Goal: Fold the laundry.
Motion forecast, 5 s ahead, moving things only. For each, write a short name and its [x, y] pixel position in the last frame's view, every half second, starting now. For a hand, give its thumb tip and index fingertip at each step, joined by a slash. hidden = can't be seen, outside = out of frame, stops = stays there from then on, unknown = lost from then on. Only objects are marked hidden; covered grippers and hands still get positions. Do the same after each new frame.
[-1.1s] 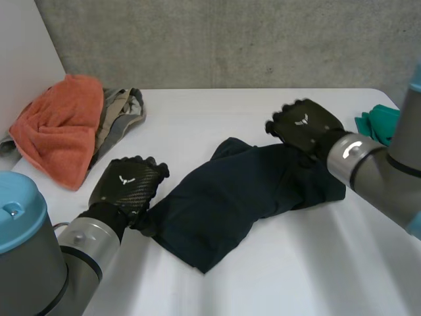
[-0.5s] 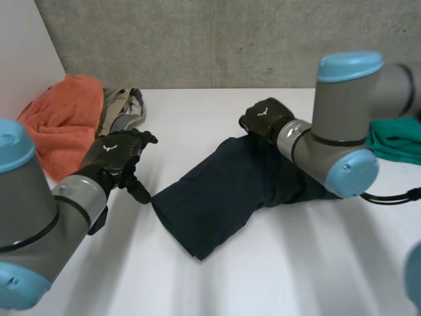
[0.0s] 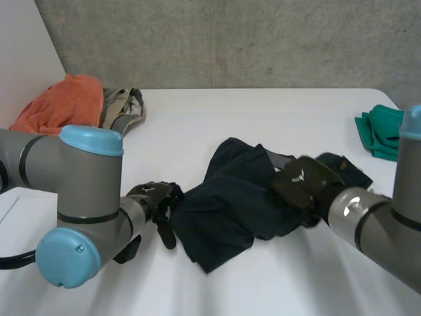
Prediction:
dark navy shorts: [253, 197] [257, 202] [267, 207] [268, 205] [265, 194] [260, 167] [251, 116] [242, 85] [237, 129] [231, 174] [230, 184]
left robot hand: [171, 246]/[181, 199] [175, 229]/[186, 199] [177, 215]/[191, 186] [173, 206]/[185, 180] [168, 180]/[180, 153] [164, 165]/[177, 137] outside outside outside [145, 258]/[160, 201] [153, 253]/[167, 210]
right robot hand: [299, 219]/[272, 190] [308, 215]/[279, 178] [299, 214]/[272, 180] [285, 196]/[264, 176] [290, 176]/[274, 157] [293, 165]/[280, 146] outside outside outside [318, 186]/[285, 155] [321, 193]/[295, 165]

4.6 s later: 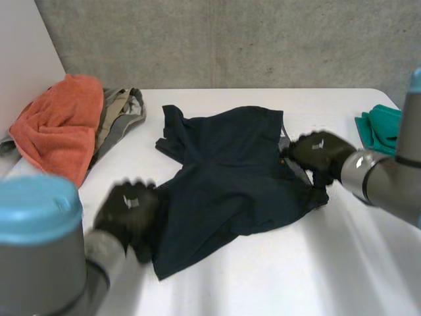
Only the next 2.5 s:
dark navy shorts: [230, 183] [230, 184] [233, 181] [246, 160] [239, 142] [227, 133]
left robot hand: [145, 258]/[160, 201] [155, 252]/[169, 213] [163, 230]/[176, 205] [164, 143]/[175, 120] [156, 129]/[166, 109] [147, 150]/[157, 132]
right robot hand: [318, 186]/[285, 155] [322, 194]/[297, 168] [325, 191]/[308, 167] [323, 137]/[311, 116] [313, 125]/[302, 103] [304, 135]/[292, 111]

